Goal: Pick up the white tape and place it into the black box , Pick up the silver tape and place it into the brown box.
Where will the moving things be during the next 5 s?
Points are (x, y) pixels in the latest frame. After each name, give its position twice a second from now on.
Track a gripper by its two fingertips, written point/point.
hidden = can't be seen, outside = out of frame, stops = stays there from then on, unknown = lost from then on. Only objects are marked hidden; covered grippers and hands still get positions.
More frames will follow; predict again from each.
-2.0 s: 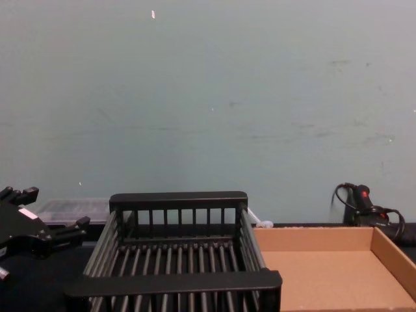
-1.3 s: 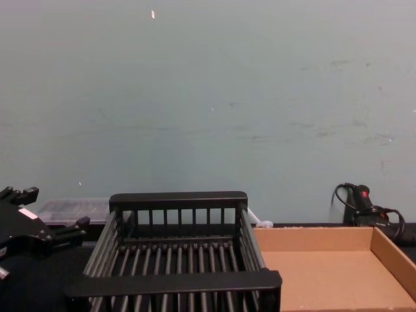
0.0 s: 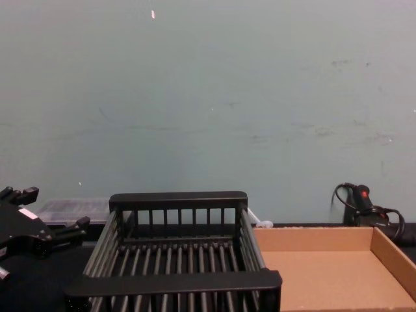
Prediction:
white tape roll: hidden hidden hidden hidden hidden hidden (395, 300) (349, 267) (294, 237) (251, 227) (222, 224)
right gripper: outside outside outside outside outside outside (404, 263)/(397, 268) (370, 241)/(362, 246) (313, 209)/(306, 214) (270, 200)/(263, 205) (240, 197)/(234, 202)

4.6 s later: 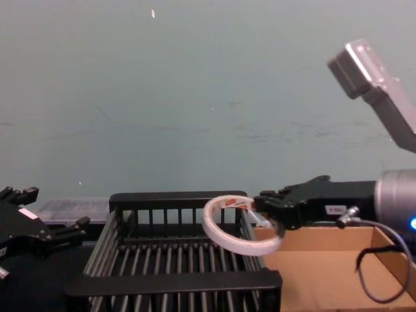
white tape roll: (242, 226) (217, 224) (212, 221) (212, 250) (213, 291) stops
right gripper: (261, 198)/(255, 203) (235, 196)/(229, 202) (229, 194)/(223, 200) (232, 192)/(220, 203) (240, 187)/(215, 207) (254, 177)/(221, 203) (279, 195)/(243, 228) (311, 233)/(276, 271) (336, 263)/(303, 306) outside outside

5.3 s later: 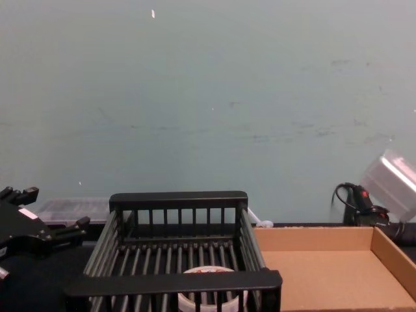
silver tape roll: hidden hidden hidden hidden hidden hidden hidden hidden (325, 299) (355, 269) (362, 257)
right gripper: outside outside outside outside outside outside outside outside (334, 285)/(326, 295) (364, 248)/(356, 255) (373, 236)/(363, 242)

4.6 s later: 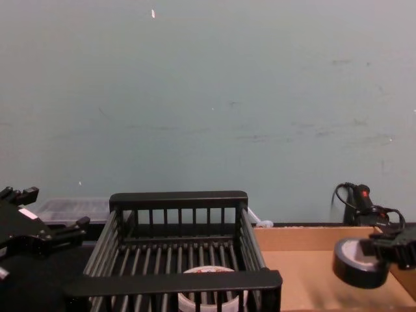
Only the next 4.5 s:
silver tape roll: (361, 263) (362, 255) (361, 256) (362, 271) (363, 287) (364, 296) stops
right gripper: (370, 240)/(361, 247) (373, 235)/(363, 241) (372, 235)/(363, 242) (381, 229)/(358, 241) (389, 223)/(354, 241) (395, 222)/(360, 242) (397, 229)/(382, 244) (399, 235)/(404, 247) stops

